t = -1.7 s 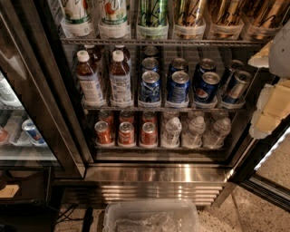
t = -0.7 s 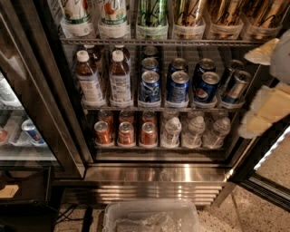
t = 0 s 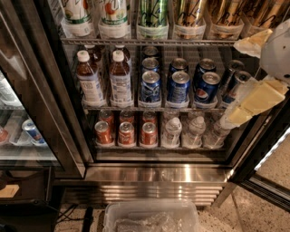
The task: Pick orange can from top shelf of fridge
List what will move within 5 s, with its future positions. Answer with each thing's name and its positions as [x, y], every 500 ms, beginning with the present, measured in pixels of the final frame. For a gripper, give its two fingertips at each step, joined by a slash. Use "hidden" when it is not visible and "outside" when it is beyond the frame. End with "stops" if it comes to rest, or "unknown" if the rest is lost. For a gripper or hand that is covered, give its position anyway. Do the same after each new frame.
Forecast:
gripper: [223, 125]/[235, 45] [217, 124]/[235, 47] [196, 115]/[227, 47] [173, 100]/[221, 41] [162, 77]/[225, 25] [162, 59]/[232, 16] [162, 48]/[229, 11] [161, 36]/[214, 9] [162, 25]/[203, 4] [166, 21]/[211, 0] [172, 21]/[222, 0]

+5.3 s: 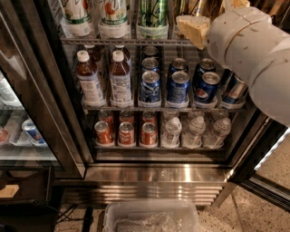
gripper: [178, 20]/[225, 0] [177, 23]/[221, 2] [177, 21]/[214, 4] [174, 19]/[210, 2] [173, 15]/[209, 1] [173, 10]/[209, 0] [173, 9]/[209, 0] [172, 10]/[209, 0] [171, 12]/[208, 0] [171, 11]/[205, 0] [171, 8]/[202, 0]

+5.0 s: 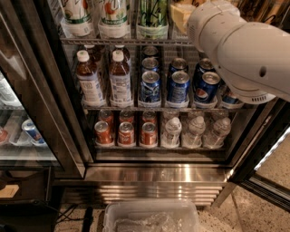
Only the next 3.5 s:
orange can: [190, 13] [190, 4] [189, 3] [194, 10] [204, 27] [210, 39] [205, 46] [182, 71]
gripper: [171, 8]/[202, 0] [175, 0]/[204, 0] [174, 0]/[204, 0] [176, 7]/[208, 1] [184, 29]/[216, 16] [189, 46]/[221, 32] [185, 52]/[217, 38] [164, 78]/[194, 61]

